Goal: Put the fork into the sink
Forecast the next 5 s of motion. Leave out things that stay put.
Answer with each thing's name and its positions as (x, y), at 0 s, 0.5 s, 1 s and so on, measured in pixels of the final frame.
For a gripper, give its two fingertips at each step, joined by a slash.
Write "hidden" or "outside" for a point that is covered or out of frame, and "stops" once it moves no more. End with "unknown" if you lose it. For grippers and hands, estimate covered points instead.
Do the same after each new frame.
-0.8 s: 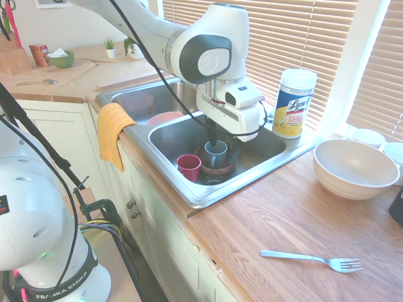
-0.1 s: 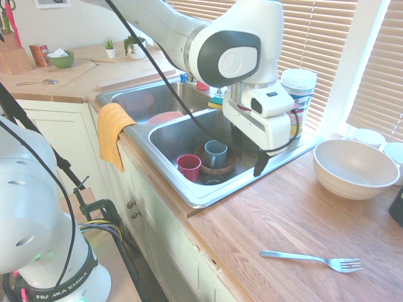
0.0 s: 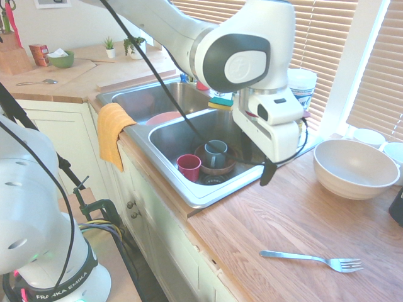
silver fork: (312, 259) (312, 259) (312, 259) (312, 259) (312, 257) (319, 243) (337, 201) (276, 156) (234, 149) (226, 169) hidden
gripper: (266, 182)/(249, 162) (290, 237)/(284, 206) (311, 263)/(304, 229) (317, 270)/(311, 236) (314, 261)/(310, 243) (317, 255)/(315, 248) (345, 189)/(345, 189) (268, 120)/(268, 120) (232, 149)/(232, 149) (232, 169)/(232, 169) (230, 175)/(230, 175)

